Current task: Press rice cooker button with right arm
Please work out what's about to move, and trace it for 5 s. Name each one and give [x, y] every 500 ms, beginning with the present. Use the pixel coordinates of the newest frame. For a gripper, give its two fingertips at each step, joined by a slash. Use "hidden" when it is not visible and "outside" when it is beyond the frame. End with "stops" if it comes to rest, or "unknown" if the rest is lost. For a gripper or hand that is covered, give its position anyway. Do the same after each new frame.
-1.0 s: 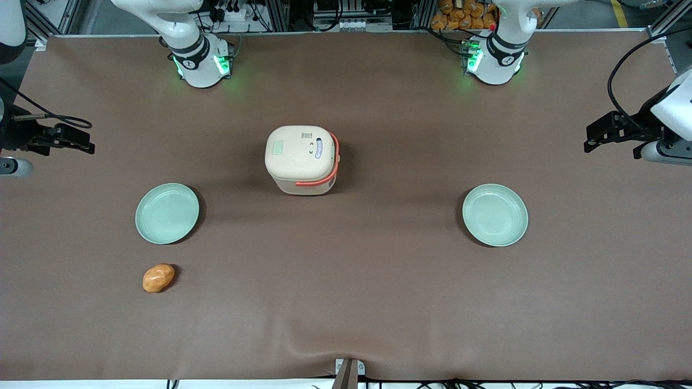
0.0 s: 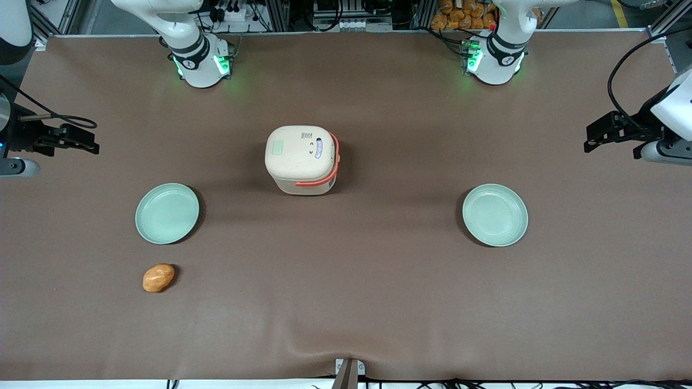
gripper: [57, 153]/[98, 150] [113, 159]/[152, 149] [190, 157]/[215, 149] [243, 143]/[246, 141] [267, 143]/[268, 142] [271, 145]/[271, 145] [274, 145]/[274, 145] [275, 145]/[275, 145] [276, 145]/[276, 145] [274, 149]/[279, 147] [247, 161]/[274, 148]

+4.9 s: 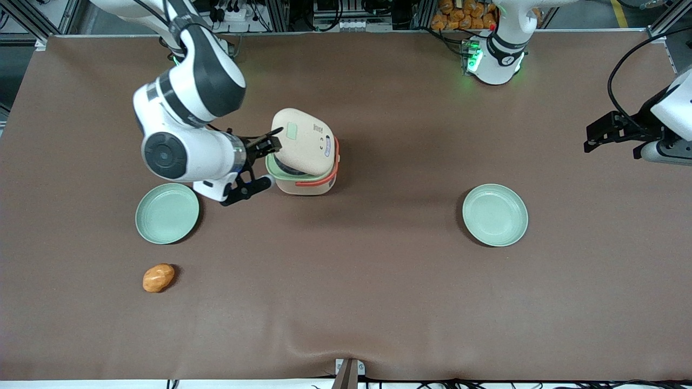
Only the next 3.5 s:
white rice cooker lid: [303, 140] [319, 136] stops
gripper: [251, 160]/[276, 148] [208, 168]/[241, 155] [124, 175]/[161, 169] [59, 175]/[100, 176] [34, 166]/[77, 168] [38, 158]/[80, 161] [40, 155]/[82, 158] unknown

